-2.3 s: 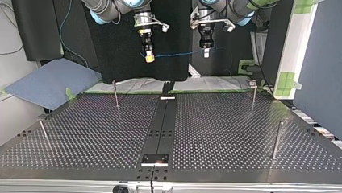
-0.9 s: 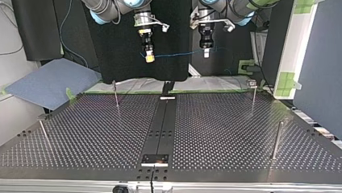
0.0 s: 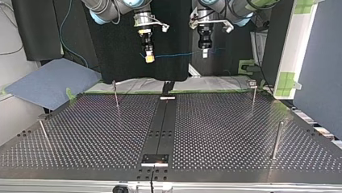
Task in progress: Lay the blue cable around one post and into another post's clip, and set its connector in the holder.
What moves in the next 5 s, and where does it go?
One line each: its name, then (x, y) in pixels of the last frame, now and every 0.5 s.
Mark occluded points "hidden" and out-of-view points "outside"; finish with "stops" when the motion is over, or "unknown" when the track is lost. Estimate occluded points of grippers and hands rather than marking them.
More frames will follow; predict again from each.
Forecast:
blue cable: (200, 52) (200, 51) (203, 51) (204, 54) (203, 58) (203, 64) (208, 74) (217, 82) (230, 90) (241, 100) (251, 113)
robot's left gripper: (204, 57) (202, 54) (202, 54) (202, 54) (204, 65) (214, 71) (225, 80) (250, 90) (272, 95) (293, 107) (300, 125)
robot's right gripper: (150, 59) (150, 59) (157, 57) (160, 49) (158, 49) (154, 60) (157, 72) (155, 85) (161, 95) (167, 106) (170, 113)

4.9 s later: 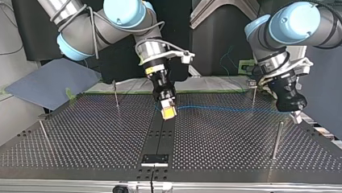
blue cable: (248, 110) (260, 122) (266, 127) (262, 130) (258, 134) (252, 139) (249, 140) (247, 138) (246, 136) (244, 134) (241, 133)
robot's left gripper: (298, 121) (320, 138) (327, 141) (320, 145) (314, 148) (304, 148) (296, 146) (292, 144) (285, 139) (278, 134) (274, 134)
robot's right gripper: (169, 111) (174, 119) (184, 126) (184, 136) (184, 135) (176, 140) (170, 139) (168, 132) (163, 124) (160, 115) (156, 106)

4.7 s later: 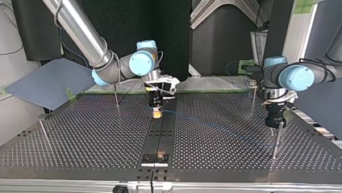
blue cable: (243, 134) (239, 132) (235, 129) (229, 125) (221, 119) (215, 114) (209, 110) (206, 107) (204, 105) stops
robot's left gripper: (275, 135) (275, 131) (271, 128) (267, 126) (267, 126) (267, 126) (267, 126) (267, 126) (268, 126) (267, 126) (264, 126)
robot's right gripper: (158, 112) (153, 102) (141, 97) (127, 90) (113, 83) (98, 72) (88, 67) (82, 67) (75, 60) (79, 53) (81, 58)

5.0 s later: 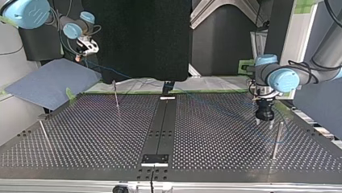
robot's left gripper: (264, 126) (260, 125) (248, 119) (247, 119) (249, 110) (251, 102) (256, 93) (278, 94) (292, 103) (283, 119) (289, 127)
robot's right gripper: (81, 58) (84, 68) (78, 76) (78, 76) (78, 76) (79, 76) stops

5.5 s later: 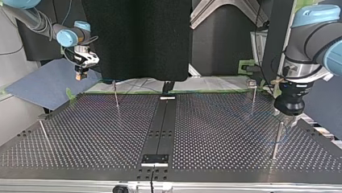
robot's left gripper: (285, 119) (286, 119) (291, 114) (291, 113) (290, 111) (284, 109) (258, 101) (233, 90) (210, 77) (194, 86) (176, 85)

